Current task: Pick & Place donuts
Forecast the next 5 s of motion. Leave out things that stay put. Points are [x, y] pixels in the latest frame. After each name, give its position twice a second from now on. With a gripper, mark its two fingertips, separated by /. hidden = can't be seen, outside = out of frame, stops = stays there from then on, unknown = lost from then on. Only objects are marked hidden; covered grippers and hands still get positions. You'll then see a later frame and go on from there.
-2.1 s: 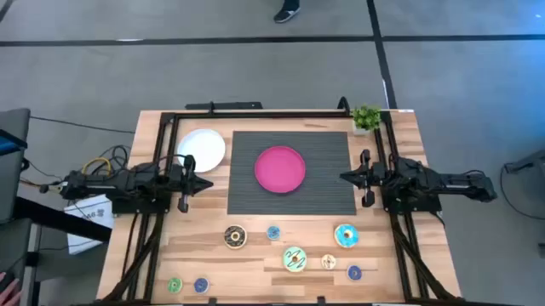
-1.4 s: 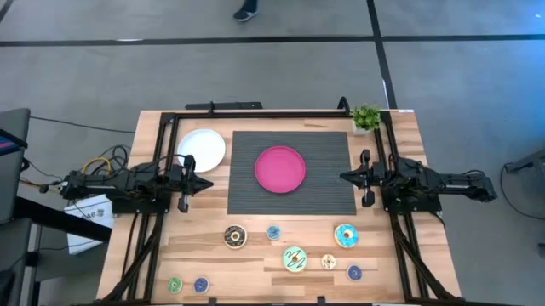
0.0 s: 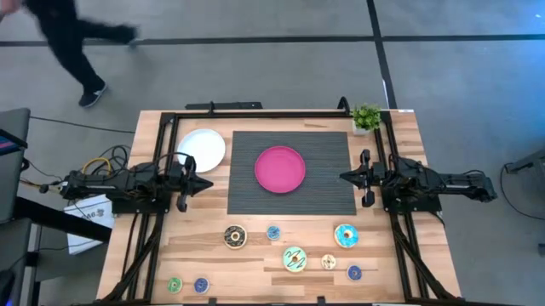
robot's left gripper: [213, 184]/[213, 184] [213, 174]/[213, 174] [211, 165]/[211, 165] [208, 165]/[208, 165] [202, 169]/[202, 169] [215, 177]/[215, 177] [243, 193]/[243, 193] [241, 207]/[241, 207] [241, 211]/[241, 214] [239, 210]/[241, 220] [236, 220]/[237, 230]

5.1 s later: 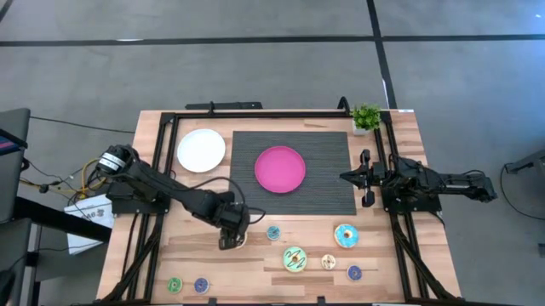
chocolate sprinkled donut: [235, 236] hidden hidden hidden hidden hidden hidden hidden [268, 180] [273, 160] [276, 160]
robot's left gripper: [236, 221]/[236, 230] [236, 223]/[236, 233] [236, 224]/[236, 233] [237, 223]/[237, 233] [238, 224]/[237, 233] [238, 226]/[238, 234] [239, 229]/[239, 234] [249, 213]/[249, 218] [271, 158]/[271, 163] [274, 153]/[274, 157] [278, 152]/[278, 156]

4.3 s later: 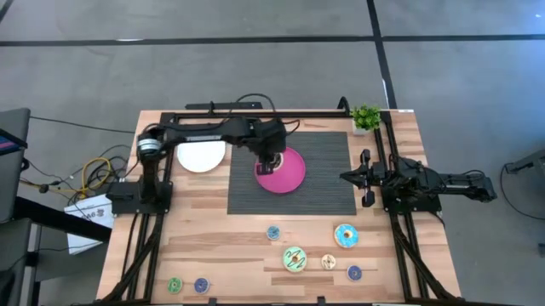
robot's left gripper: [273, 153]/[273, 157] [277, 153]/[277, 157] [277, 154]/[278, 158] [279, 151]/[279, 159] [279, 145]/[279, 156] [284, 144]/[286, 155] [292, 163]/[292, 163] [285, 184]/[285, 184] [254, 184]/[254, 184] [218, 184]/[218, 184] [206, 195]/[206, 195]
robot's right gripper: [340, 176]/[340, 176] [340, 176]/[340, 176] [340, 176]/[340, 176] [340, 176]/[340, 176] [340, 176]/[340, 176] [340, 176]/[340, 176] [340, 176]/[340, 176] [340, 176]/[340, 176] [341, 170]/[341, 170] [335, 160]/[335, 160] [295, 178]/[295, 178]

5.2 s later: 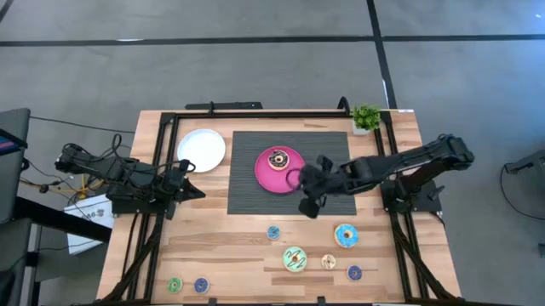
robot's left gripper: [206, 195]/[206, 195] [216, 195]/[216, 195] [252, 209]/[252, 209] [272, 215]/[271, 221] [279, 217]/[277, 231] [279, 220]/[277, 235] [280, 226]/[278, 240] [278, 228]/[276, 242] [277, 230]/[276, 241] [276, 212]/[275, 223] [252, 154]/[254, 165]
robot's right gripper: [300, 188]/[300, 188] [336, 210]/[336, 210] [355, 209]/[355, 209] [356, 202]/[356, 202] [358, 202]/[358, 202] [356, 198]/[356, 198] [355, 197]/[355, 197] [355, 197]/[355, 197] [355, 197]/[355, 197] [355, 197]/[355, 197] [350, 198]/[350, 198]

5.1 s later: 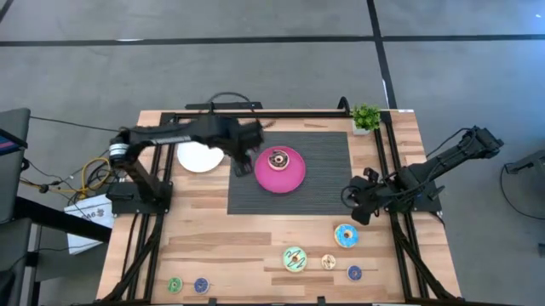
robot's left gripper: [241, 147]/[244, 158] [201, 142]/[208, 147] [190, 138]/[199, 141] [195, 135]/[203, 138] [198, 138]/[206, 141] [198, 138]/[208, 142] [195, 133]/[207, 138] [204, 133]/[213, 135] [225, 165]/[225, 165] [227, 191]/[227, 191] [223, 202]/[223, 202]
robot's right gripper: [348, 198]/[348, 198] [338, 194]/[338, 194] [334, 185]/[334, 185] [334, 183]/[334, 183] [334, 183]/[334, 183] [334, 183]/[334, 183] [334, 183]/[334, 183] [333, 182]/[333, 182] [333, 181]/[333, 181] [333, 187]/[334, 185] [339, 215]/[340, 205]

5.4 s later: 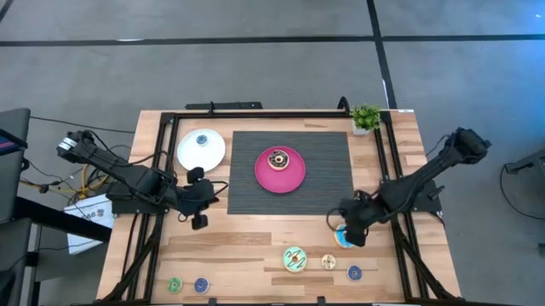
large blue sprinkled donut: [346, 235] hidden hidden [317, 212] [294, 180] [293, 174] stops
robot's left gripper: [219, 200]/[219, 200] [217, 199]/[217, 199] [215, 199]/[215, 199] [212, 198]/[212, 198] [208, 196]/[208, 196] [207, 198]/[207, 198] [208, 196]/[208, 196] [208, 196]/[208, 196] [208, 197]/[208, 197] [212, 209]/[212, 209] [216, 240]/[216, 240]
robot's right gripper: [345, 229]/[348, 218] [347, 234]/[350, 222] [344, 229]/[346, 222] [326, 216]/[328, 212] [290, 172]/[292, 169] [294, 174]/[296, 171] [297, 174]/[300, 170] [294, 173]/[301, 162] [302, 168]/[307, 160] [323, 199]/[323, 198] [327, 198]/[327, 198]

